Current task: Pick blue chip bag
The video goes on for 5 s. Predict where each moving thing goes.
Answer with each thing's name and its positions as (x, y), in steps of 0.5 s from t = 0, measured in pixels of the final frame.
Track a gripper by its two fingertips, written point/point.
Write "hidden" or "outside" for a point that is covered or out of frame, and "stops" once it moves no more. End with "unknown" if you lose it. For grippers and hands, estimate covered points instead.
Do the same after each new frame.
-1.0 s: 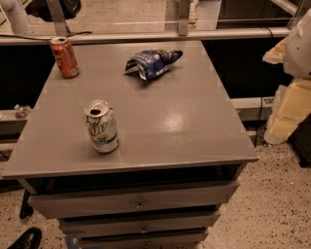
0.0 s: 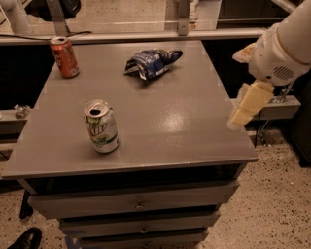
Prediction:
blue chip bag: (153, 63) (153, 63) (153, 63) (153, 63) (153, 63) (152, 63) (149, 62) (147, 60) (148, 59) (151, 56) (154, 42)
robot gripper: (231, 126)/(234, 57) (208, 114)/(214, 51) (185, 101)/(194, 45) (168, 91)/(180, 40) (164, 87)/(177, 39) (161, 81)/(173, 39) (158, 71)/(167, 44) (156, 62)/(160, 48) (157, 56)/(160, 50) (161, 47)/(163, 43) (165, 32)/(167, 28)

